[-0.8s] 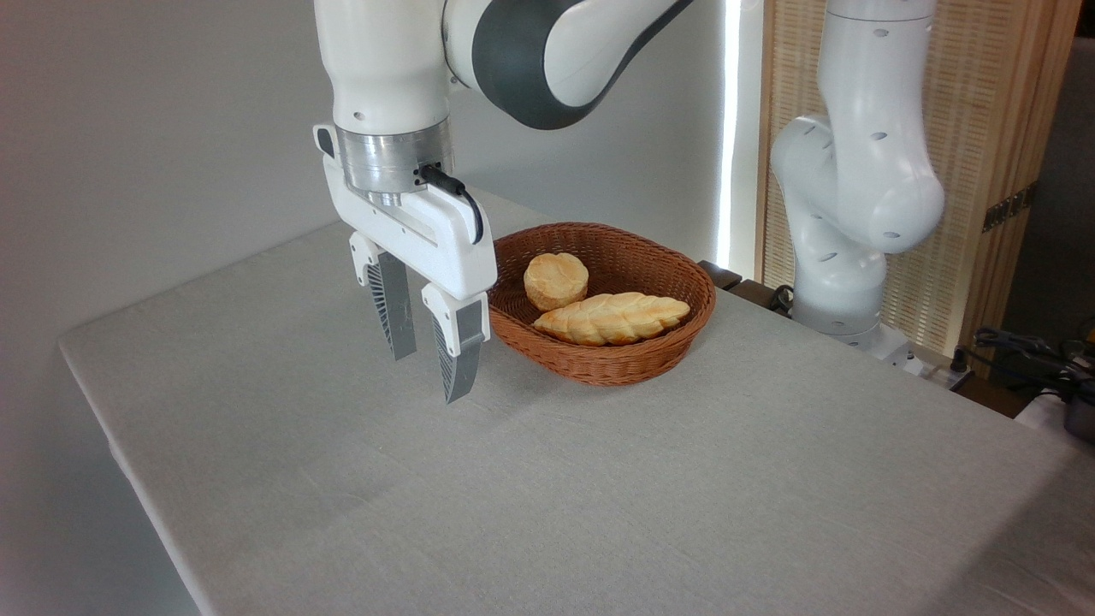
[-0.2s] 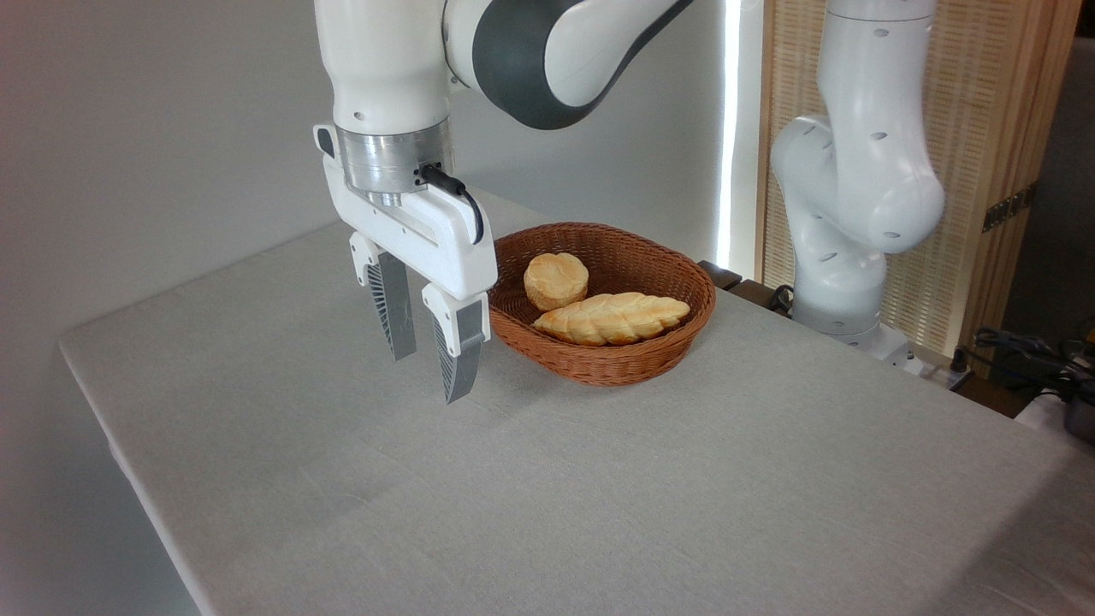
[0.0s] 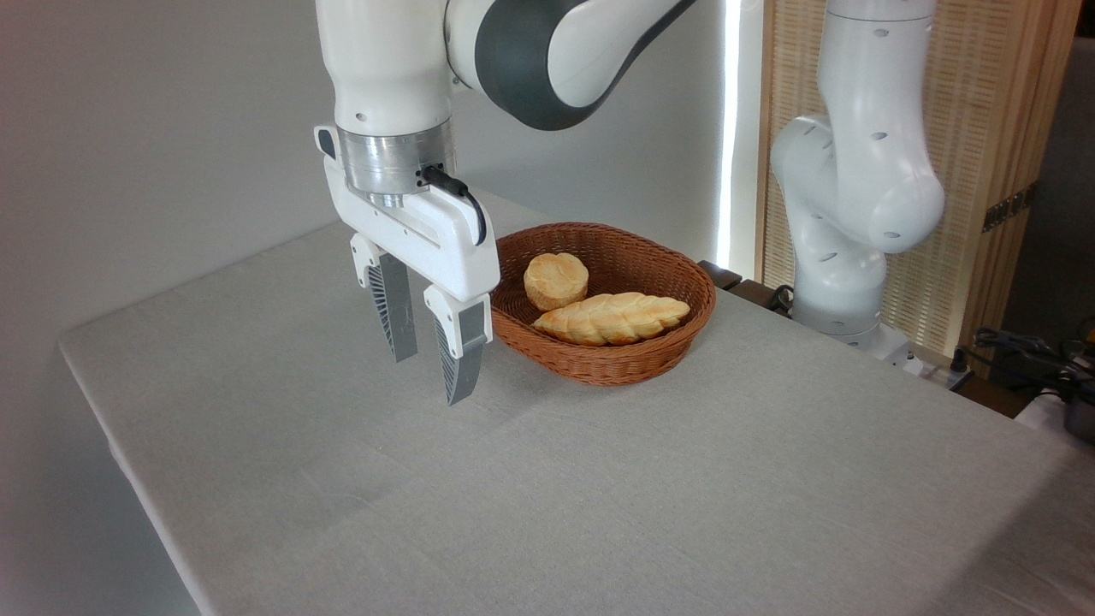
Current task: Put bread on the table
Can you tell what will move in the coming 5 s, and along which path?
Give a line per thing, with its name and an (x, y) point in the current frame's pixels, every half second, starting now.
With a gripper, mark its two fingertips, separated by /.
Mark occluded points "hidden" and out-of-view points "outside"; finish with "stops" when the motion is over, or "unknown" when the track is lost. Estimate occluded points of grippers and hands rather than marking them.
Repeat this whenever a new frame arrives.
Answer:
robot gripper: (405, 358)/(459, 400) (405, 358)/(460, 400) (405, 358)/(460, 400) (405, 358)/(460, 400) (405, 358)/(460, 400) (405, 358)/(460, 400) (405, 358)/(460, 400) (415, 356)/(469, 397) (443, 303)/(490, 341) (498, 256)/(520, 279) (547, 245)/(556, 261)

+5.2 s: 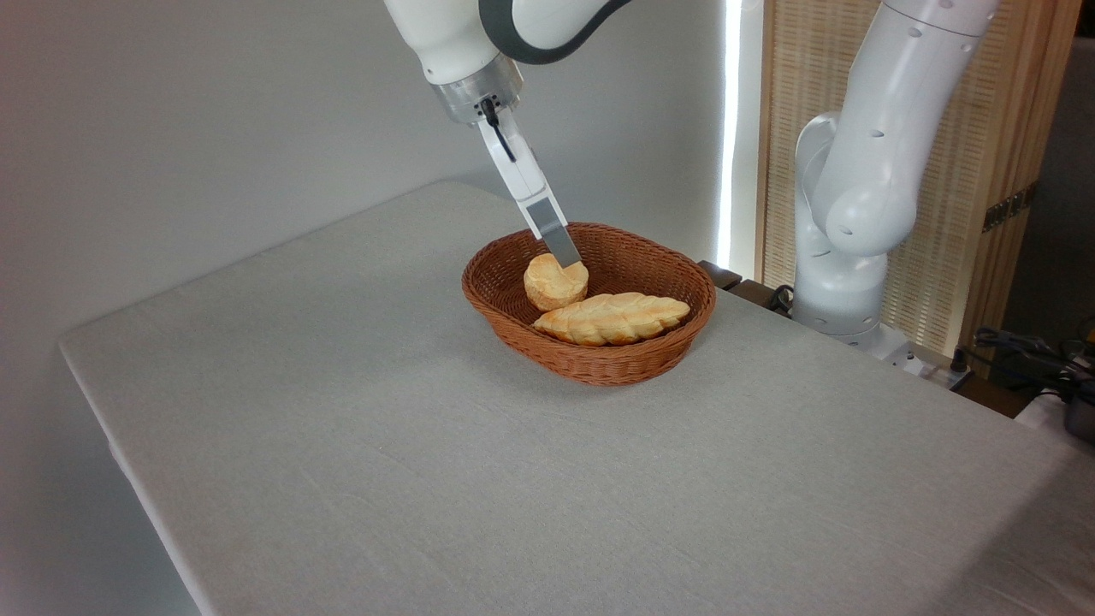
round bread roll: (556, 281) (556, 281) (561, 284) (559, 282) (553, 281) (522, 270) (478, 280) (446, 326) (414, 371) stops
robot gripper: (565, 248)/(571, 264) (563, 260)/(565, 281) (565, 277)/(563, 305) (561, 277)/(561, 303) (554, 270)/(556, 298) (524, 261)/(526, 282) (478, 272)/(486, 290) (440, 310)/(462, 331) (402, 347)/(438, 371) (361, 335)/(407, 368) (361, 382)/(426, 418)

